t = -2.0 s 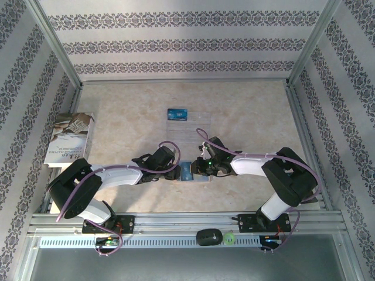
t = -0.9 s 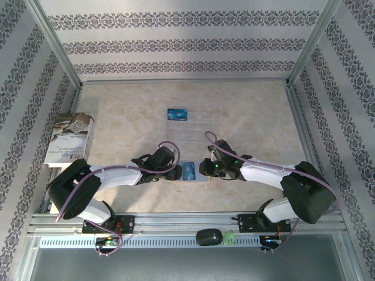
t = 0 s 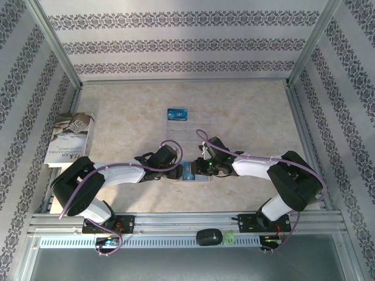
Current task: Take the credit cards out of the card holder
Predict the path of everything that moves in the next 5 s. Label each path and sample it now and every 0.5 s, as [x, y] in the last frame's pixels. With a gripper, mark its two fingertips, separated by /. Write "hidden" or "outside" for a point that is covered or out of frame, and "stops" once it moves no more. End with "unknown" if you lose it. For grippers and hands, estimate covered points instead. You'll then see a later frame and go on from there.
blue VIP credit card: [189, 171] [187, 171] [187, 171] [190, 171] [192, 170] [197, 169] [198, 169] [195, 159] [193, 149] [190, 139] [184, 142]
robot's left gripper: [170, 167]/[181, 169] [170, 168]/[181, 170] [170, 168]/[181, 169] [170, 167]/[181, 169] [170, 167]/[181, 169] [170, 167]/[182, 169] [170, 167]/[183, 169] [170, 167]/[183, 169] [166, 154]/[180, 156] [177, 147]/[183, 150] [179, 144]/[182, 146]
robot's right gripper: [190, 168]/[194, 168] [189, 168]/[192, 168] [191, 167]/[191, 167] [199, 166]/[199, 166] [192, 166]/[196, 167] [199, 164]/[199, 165] [198, 164]/[198, 164] [193, 166]/[195, 166] [201, 151]/[201, 151] [192, 136]/[192, 136] [186, 139]/[186, 139]

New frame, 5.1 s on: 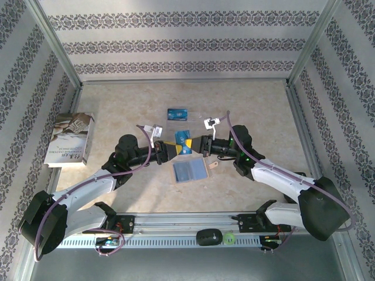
blue VIP credit card: [183, 142] [183, 133] [180, 124] [178, 116] stops
robot's left gripper: [180, 144]/[182, 146] [179, 135]/[180, 135] [176, 122]/[176, 122] [176, 111]/[176, 111] [175, 109]/[175, 109] [175, 109]/[175, 109] [174, 112]/[174, 112] [174, 106]/[174, 111] [173, 85]/[176, 92] [151, 109]/[160, 111] [150, 141]/[157, 141]
robot's right gripper: [185, 140]/[185, 140] [195, 141]/[196, 141] [205, 142]/[206, 142] [207, 145]/[208, 145] [206, 147]/[207, 147] [207, 146]/[207, 146] [207, 145]/[208, 146] [207, 145]/[208, 145] [202, 148]/[205, 148] [182, 163]/[187, 162] [175, 173]/[181, 169]

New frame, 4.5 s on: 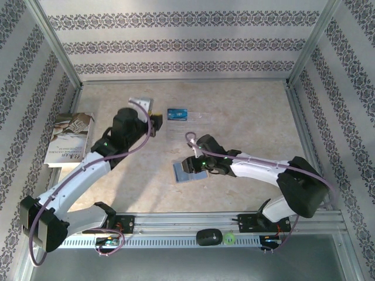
robot's left gripper: [151, 110]/[160, 112] [150, 141]/[157, 141] [155, 148]/[161, 149] [174, 163]/[175, 164] [181, 166]/[181, 167] [182, 169]/[182, 170] [179, 168]/[180, 168] [178, 168]/[178, 168] [180, 166]/[180, 166] [175, 167]/[177, 167] [174, 167]/[178, 169]
robot's right gripper: [181, 164]/[187, 162] [175, 173]/[181, 169] [179, 169]/[179, 169] [181, 166]/[181, 166] [182, 164]/[182, 164] [194, 163]/[197, 163] [185, 160]/[188, 159] [182, 168]/[185, 168] [186, 166]/[188, 166] [186, 165]/[190, 165] [187, 163]/[190, 163]

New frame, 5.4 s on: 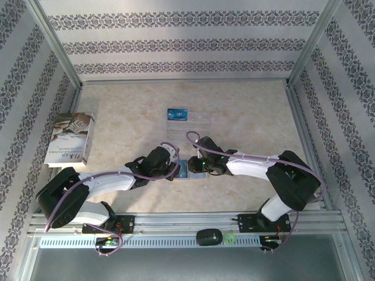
robot's right gripper: [188, 163]/[191, 163] [187, 164]/[191, 163] [187, 165]/[191, 164] [188, 164]/[191, 164] [188, 164]/[188, 164] [195, 164]/[196, 164] [188, 162]/[191, 162] [186, 164]/[188, 165] [187, 164]/[189, 164] [187, 163]/[188, 163] [195, 163]/[195, 163]

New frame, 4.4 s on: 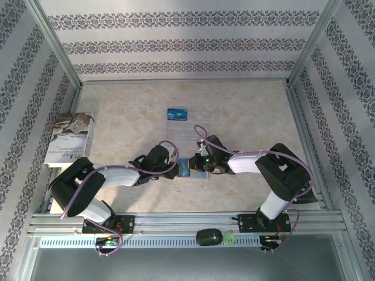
robot's right gripper: [187, 163]/[187, 163] [194, 163]/[194, 163] [194, 164]/[196, 164] [187, 162]/[189, 162] stops

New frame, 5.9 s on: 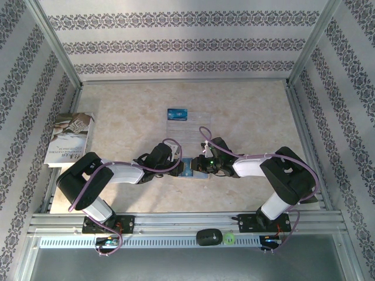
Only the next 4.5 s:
robot's right gripper: [189, 164]/[191, 164] [191, 164]/[191, 164] [195, 165]/[195, 165] [193, 164]/[195, 165] [193, 165]/[196, 165] [195, 166]/[195, 166] [202, 168]/[202, 168] [196, 160]/[199, 161] [195, 163]/[198, 164] [194, 162]/[197, 163]

